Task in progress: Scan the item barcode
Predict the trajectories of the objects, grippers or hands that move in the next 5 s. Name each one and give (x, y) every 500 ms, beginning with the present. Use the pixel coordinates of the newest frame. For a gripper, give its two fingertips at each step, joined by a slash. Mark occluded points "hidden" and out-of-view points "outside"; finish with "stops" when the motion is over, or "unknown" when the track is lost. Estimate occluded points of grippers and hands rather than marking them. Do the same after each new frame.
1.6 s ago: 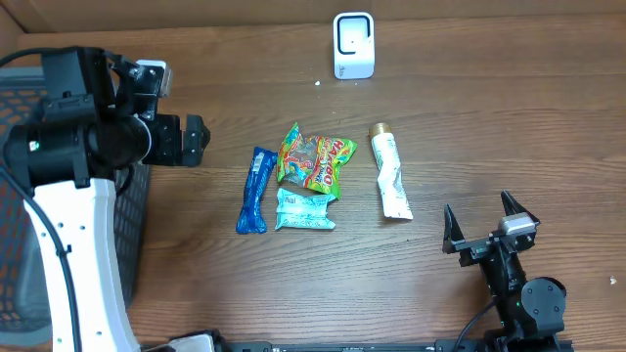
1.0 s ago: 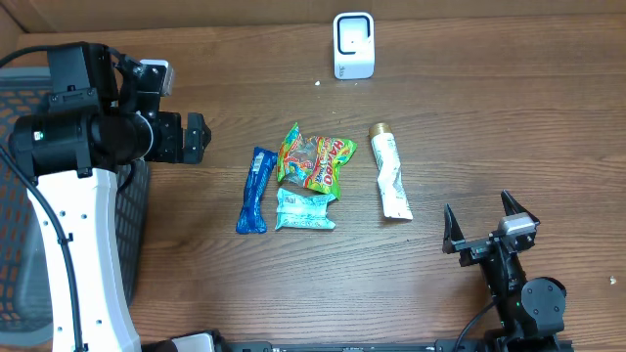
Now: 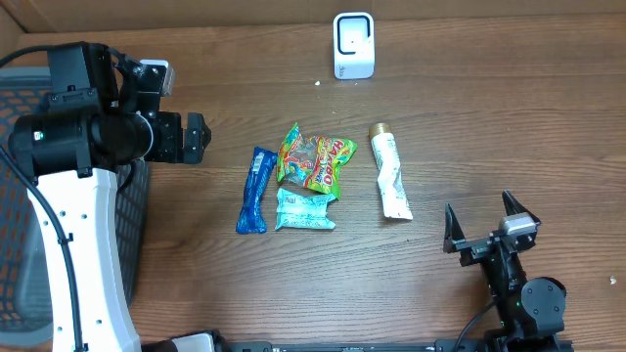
robot's right gripper: (447, 205)/(501, 192) (438, 210)/(489, 192) (440, 188)/(493, 164) (419, 134)/(464, 124) (425, 145)/(426, 145) (401, 150)/(401, 150) (391, 153)/(391, 153) (376, 173)/(376, 173) (373, 122)/(397, 123) (412, 139)/(439, 138) (405, 155)/(426, 153)

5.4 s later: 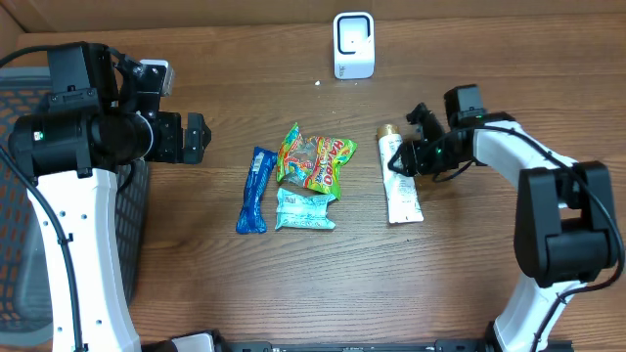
white tube with gold cap: (399, 175) (398, 176) (397, 177) (397, 178) (397, 178) (403, 132) hidden hidden (386, 16) (388, 20) (389, 21)
robot's right gripper: (390, 168)/(407, 165) (389, 173)/(406, 172) (395, 172)/(415, 172) (393, 178)/(408, 180) (398, 181)/(398, 181) (414, 137)/(415, 137) (395, 32)/(395, 32) (384, 6)/(385, 5) (380, 13)/(381, 13) (386, 21)/(386, 20) (388, 21)/(388, 21)

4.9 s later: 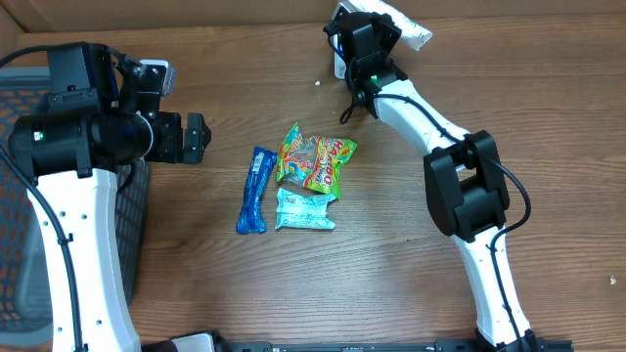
white tube with gold cap: (388, 21) (386, 29) (390, 56) (457, 87) (479, 127) (487, 142) (493, 148) (497, 153) stops
robot's right gripper: (388, 21)/(388, 21) (389, 31)/(389, 31) (368, 56)/(369, 56) (464, 99)/(465, 99) (487, 141)/(487, 141) (480, 121)/(499, 150) (431, 117)/(456, 136) (361, 173)/(394, 178) (328, 203)/(352, 207) (312, 204)/(330, 209) (319, 210)/(319, 211)

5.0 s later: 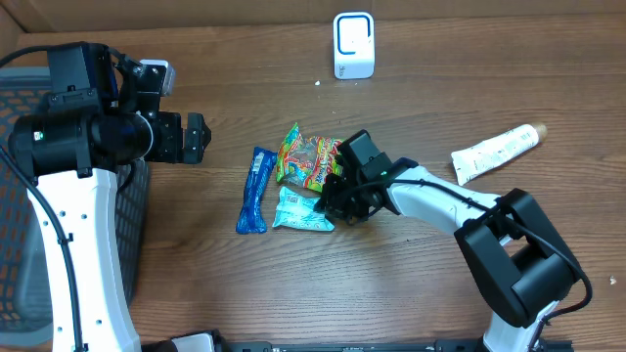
light teal packet: (302, 211) (350, 190) (385, 180) (386, 182) (386, 175) (390, 150) (404, 125) (401, 73) (396, 18) (384, 7) (370, 8)
robot's right gripper: (319, 210)/(319, 211) (366, 184)/(366, 184) (394, 178)/(417, 177) (393, 184)/(411, 187) (396, 182)/(396, 182) (402, 147)/(402, 147) (421, 117)/(421, 117) (415, 101)/(415, 101) (405, 26)/(405, 26) outside outside

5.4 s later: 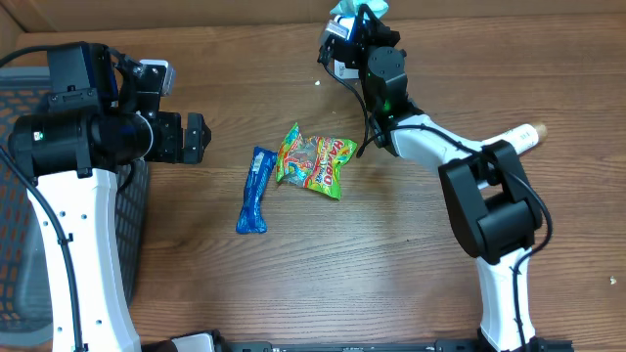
light teal packet: (359, 9) (364, 2) (377, 6) (373, 7) (366, 9) (360, 10) hidden (455, 118) (494, 167) (481, 185) (481, 185)
robot's right gripper: (364, 10)/(364, 10) outside (377, 8)/(377, 8) (374, 10)/(374, 10) (365, 7)/(365, 7) (362, 9)/(362, 9) (371, 35)/(371, 35) (485, 112)/(485, 112) (506, 163)/(507, 163) (480, 160)/(512, 166) (426, 81)/(457, 85)

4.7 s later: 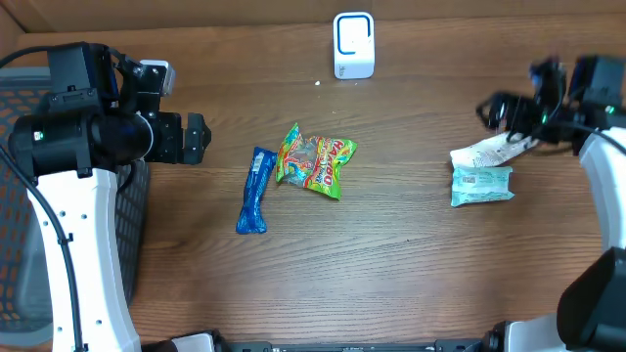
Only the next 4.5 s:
colorful green candy bag: (314, 161) (314, 161) (314, 161) (314, 161) (313, 162) (314, 163) (327, 159) (331, 139) (328, 139) (343, 157)
robot's right gripper: (475, 101)/(515, 110) (380, 101)/(405, 104) (313, 149)/(344, 138) (298, 152)/(328, 149) (307, 160)/(333, 163) (316, 181)/(336, 184) (342, 182)/(342, 182) (340, 152)/(340, 152) (331, 149)/(331, 149) (354, 170)/(354, 170)

